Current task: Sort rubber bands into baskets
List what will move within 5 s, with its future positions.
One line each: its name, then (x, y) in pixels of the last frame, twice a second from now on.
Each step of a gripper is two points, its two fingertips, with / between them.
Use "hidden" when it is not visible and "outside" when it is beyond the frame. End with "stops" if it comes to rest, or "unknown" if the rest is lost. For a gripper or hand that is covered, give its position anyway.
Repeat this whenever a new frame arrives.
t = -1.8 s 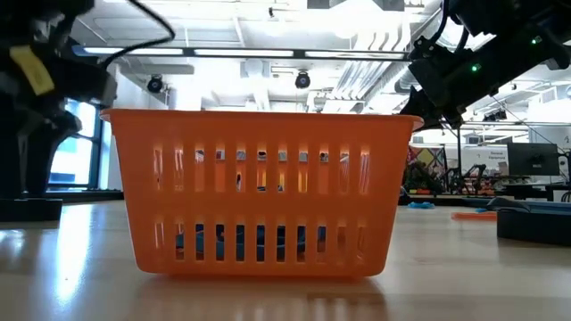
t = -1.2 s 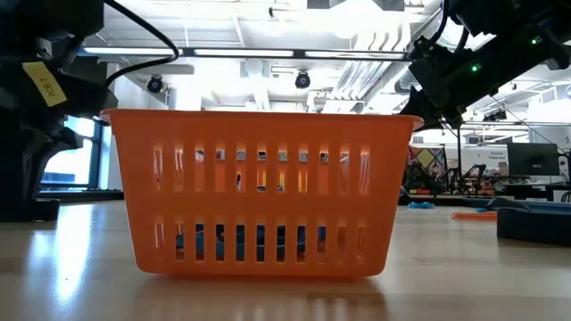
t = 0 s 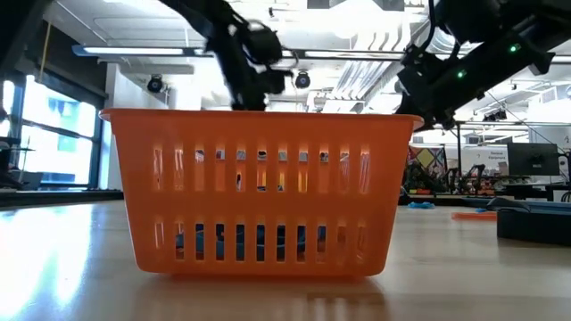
robot's left gripper: (263, 144)/(263, 144) (284, 172)/(284, 172) (287, 171)/(287, 171) (315, 154)/(317, 153) (326, 144)/(327, 144) (334, 143)/(334, 143) (289, 114)/(290, 113) (246, 114)/(246, 113) (238, 122)/(238, 122) (243, 107)/(243, 107) (228, 109)/(228, 109)
robot's right gripper: (380, 136)/(380, 136) (380, 138)/(380, 138) (380, 138)/(380, 138) (380, 138)/(380, 138) (380, 138)/(380, 138) (380, 138)/(380, 138) (380, 137)/(380, 137) (380, 138)/(380, 138) (383, 141)/(386, 142) (404, 156)/(414, 158) (405, 185)/(418, 184)

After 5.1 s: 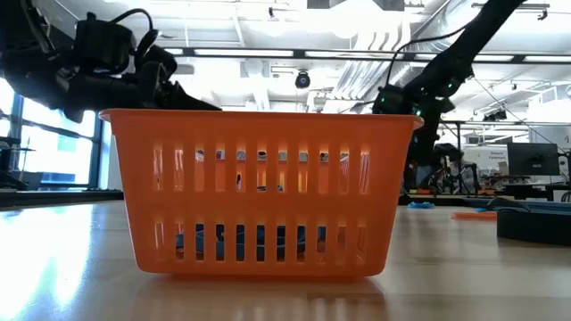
blue rubber band: (419, 204) (418, 204) hidden hidden (328, 100) (325, 109) (314, 131) (284, 174) (272, 188) stops
robot's right gripper: (404, 189)/(418, 187) (410, 206)/(421, 204) (407, 190)/(407, 190) (363, 134)/(363, 134) (322, 84)/(322, 84) (312, 85)/(312, 85) (293, 91)/(293, 91) (278, 93)/(281, 112) (359, 94)/(360, 109) (552, 151)/(551, 157) outside

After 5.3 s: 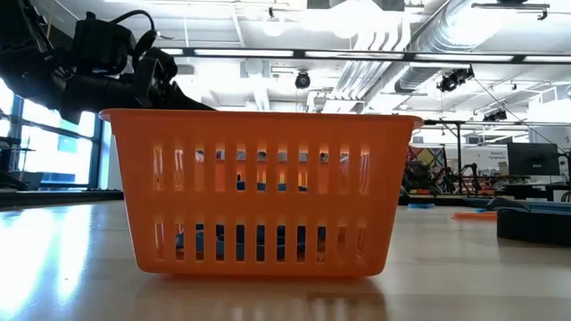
blue rubber band: hidden hidden hidden hidden hidden (317, 81) (288, 118) (286, 160) (277, 180) stops
robot's left gripper: (221, 116)/(221, 116) (221, 115)/(221, 115) (221, 117)/(221, 117) (220, 120)/(220, 120) (220, 120)/(220, 120) (221, 118)/(221, 118) (221, 119)/(221, 119) (220, 123)/(220, 123) (216, 132)/(216, 132) (208, 151)/(208, 151) (188, 193)/(187, 193)
robot's right gripper: outside outside outside outside (477, 95)/(477, 95) (295, 70)/(295, 70) (278, 107)/(278, 107) (283, 116)/(279, 132) (322, 109)/(320, 112) (325, 123)/(325, 123) (356, 89)/(356, 89)

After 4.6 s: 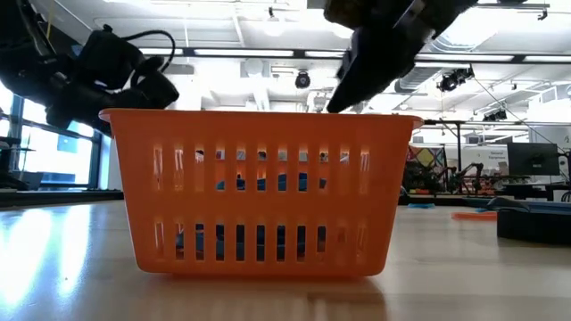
robot's left gripper: (205, 157)/(205, 157) (182, 197)/(180, 197) (163, 211)/(155, 213) (164, 208)/(162, 209) (233, 125)/(233, 125) (266, 94)/(266, 94) (300, 143)/(300, 143) (296, 176)/(297, 176) (291, 174)/(292, 171) (283, 142)/(283, 142) (258, 100)/(257, 100)
robot's right gripper: (331, 112)/(331, 112) (358, 88)/(358, 88) (362, 85)/(362, 85) (361, 85)/(361, 85) (361, 85)/(361, 85) (361, 85)/(361, 85) (363, 87)/(363, 87) (365, 90)/(365, 90) (365, 90)/(365, 90) (365, 90)/(365, 90) (359, 91)/(359, 91)

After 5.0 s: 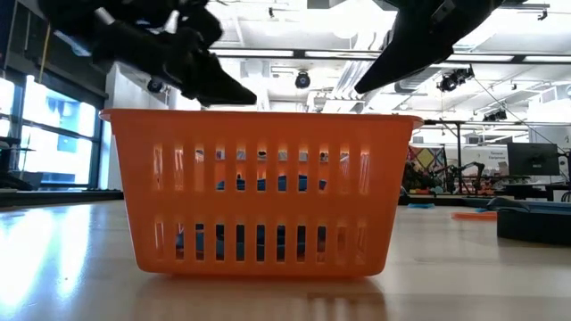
blue rubber band: (484, 210) (484, 210) (484, 210) (484, 210) (478, 210) (469, 211) (459, 211) (452, 211) (439, 211) (426, 210) (426, 210)
robot's left gripper: (258, 100)/(257, 100) (235, 109)/(235, 108) stops
robot's right gripper: (359, 91)/(359, 91) (398, 103)/(397, 104) (484, 155)/(489, 155) (497, 200)/(511, 195) (474, 214)/(487, 210) (471, 213)/(471, 213) (438, 197)/(441, 196) (441, 215)/(450, 214) (419, 197)/(419, 197) (367, 100)/(367, 100) (314, 82)/(314, 82)

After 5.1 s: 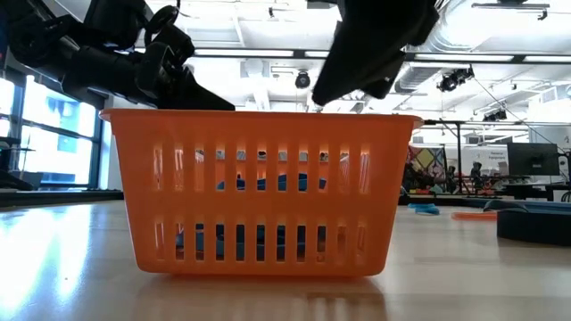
blue rubber band: (426, 210) (426, 210) (425, 210) (424, 209) (422, 208) (410, 207) (409, 210) (394, 192) (358, 149) (322, 106) (281, 107)
robot's right gripper: (318, 96)/(318, 96) (421, 139)/(421, 139) (423, 201)/(423, 201) (423, 215)/(428, 211) (424, 214)/(425, 214) (414, 186)/(415, 186) (414, 214)/(417, 210) (405, 203)/(406, 203) (365, 114)/(365, 114) (336, 59)/(336, 59) (291, 82)/(291, 82)

